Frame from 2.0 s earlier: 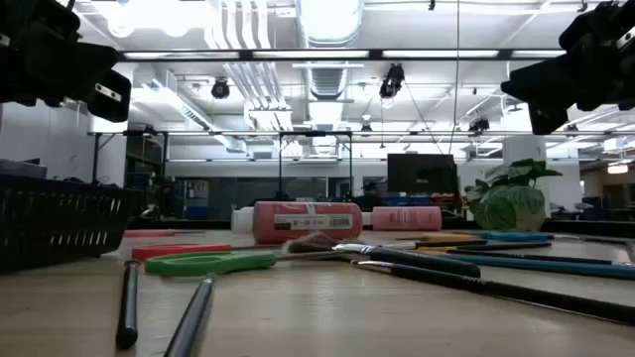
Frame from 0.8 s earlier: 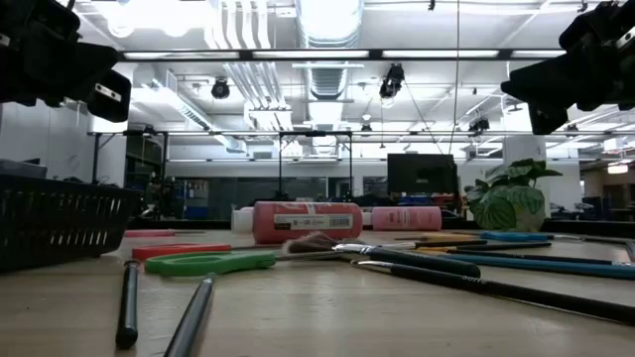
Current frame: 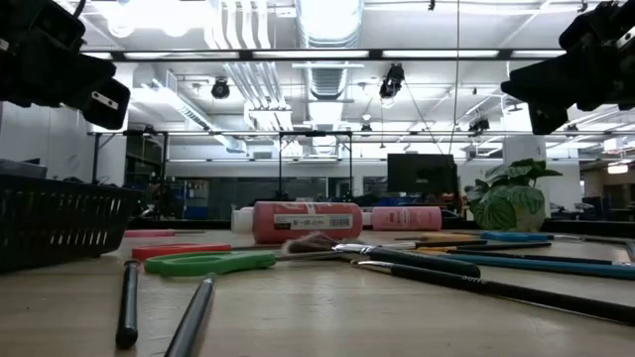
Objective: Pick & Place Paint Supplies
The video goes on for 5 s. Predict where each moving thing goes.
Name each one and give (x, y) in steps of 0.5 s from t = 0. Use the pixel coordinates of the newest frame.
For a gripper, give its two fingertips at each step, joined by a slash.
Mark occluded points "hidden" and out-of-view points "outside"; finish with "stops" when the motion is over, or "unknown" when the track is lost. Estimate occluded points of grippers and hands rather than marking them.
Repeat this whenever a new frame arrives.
robot's left gripper: (113, 71)/(113, 71) (121, 69)/(121, 69) outside outside (265, 111)/(265, 111) (278, 125)/(278, 123) (275, 134)/(276, 131) (273, 139)/(276, 136) (272, 143)/(283, 126) (273, 196)/(283, 189) (273, 231)/(283, 232)

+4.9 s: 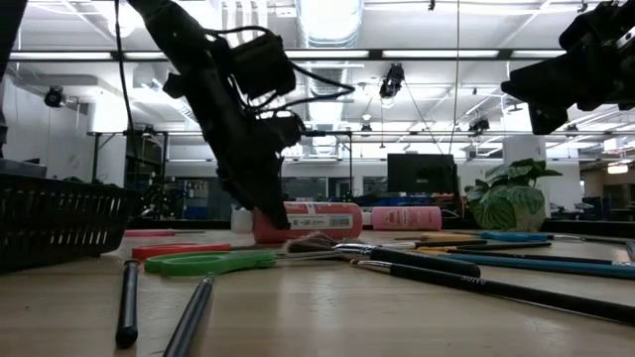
red paint bottle: (302, 222) (301, 221) (301, 221) (301, 219) (265, 157) (177, 116) (87, 94) (43, 112) (11, 140) hidden hidden
robot's left gripper: (272, 228)/(283, 227) (277, 230)/(284, 230) (278, 230)/(284, 230) (278, 227)/(286, 226) (250, 166)/(263, 156) (158, 120)/(178, 105) (60, 104)/(94, 92) outside outside outside outside

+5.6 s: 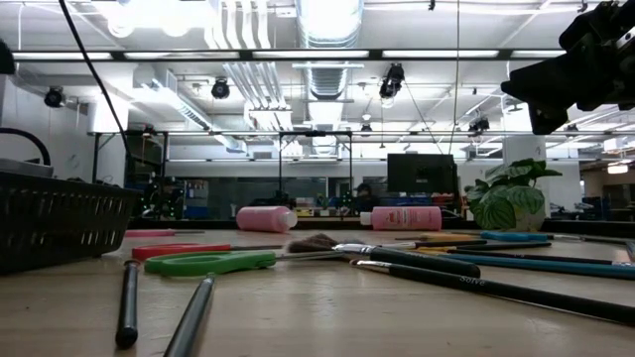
pink paint bottle: (266, 219) (266, 219) (266, 219) (266, 219) (266, 219) (266, 219) (264, 219) (260, 219) (261, 213) (271, 196) (249, 165)
robot's left gripper: outside outside/(56, 96) (160, 129)/(203, 114) (262, 156)/(287, 137) (268, 191)/(294, 179) (260, 212)/(286, 203) (256, 222)/(282, 212) (252, 224)/(279, 217) (256, 223)/(274, 218) (260, 215)/(278, 211) (259, 165)/(279, 159)

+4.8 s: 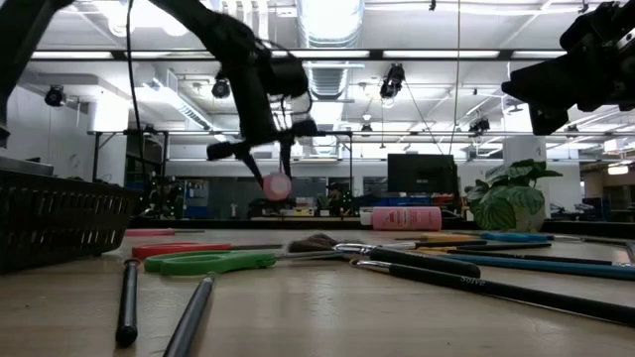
pink paint bottle: (277, 186) (206, 134) (135, 81) (46, 72) hidden hidden hidden hidden hidden hidden hidden
robot's left gripper: (266, 187)/(286, 181) (234, 127)/(256, 121) (148, 75)/(174, 67) outside outside outside outside outside outside outside (41, 120)/(98, 96)

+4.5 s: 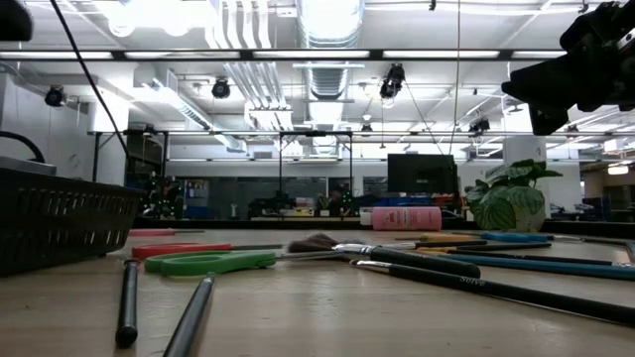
robot's left gripper: outside (41, 120)/(98, 96) (199, 94)/(225, 83) (267, 101)/(286, 90) (302, 75)/(315, 62) stops
robot's right gripper: (510, 79)/(503, 87) (510, 79)/(503, 87) (510, 79)/(503, 87) (510, 79)/(503, 87) (510, 79)/(503, 87) (510, 79)/(503, 87) (510, 79)/(503, 87) (510, 67)/(503, 77) (493, 64)/(491, 72) (469, 89)/(468, 95) (432, 136)/(434, 138)

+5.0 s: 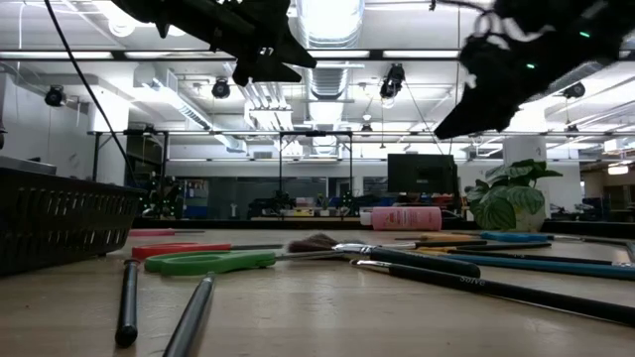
pink paint bottle: (403, 218) (403, 218) (404, 218) (404, 218) (406, 218) (410, 218) (410, 217) (379, 194) (335, 185) (303, 178) (293, 166)
robot's left gripper: (301, 78)/(315, 65) (301, 78)/(314, 65) (301, 78)/(314, 65) (301, 78)/(314, 65) (300, 79)/(314, 66) (295, 92)/(308, 80) stops
robot's right gripper: (432, 136)/(434, 138) (405, 156)/(409, 158) (401, 184)/(404, 182) (395, 200)/(395, 198) (402, 221)/(402, 219) (402, 224)/(403, 222) (395, 218)/(397, 220) (364, 177)/(363, 192) (306, 174)/(308, 188) (277, 157)/(284, 174) (265, 144)/(276, 162)

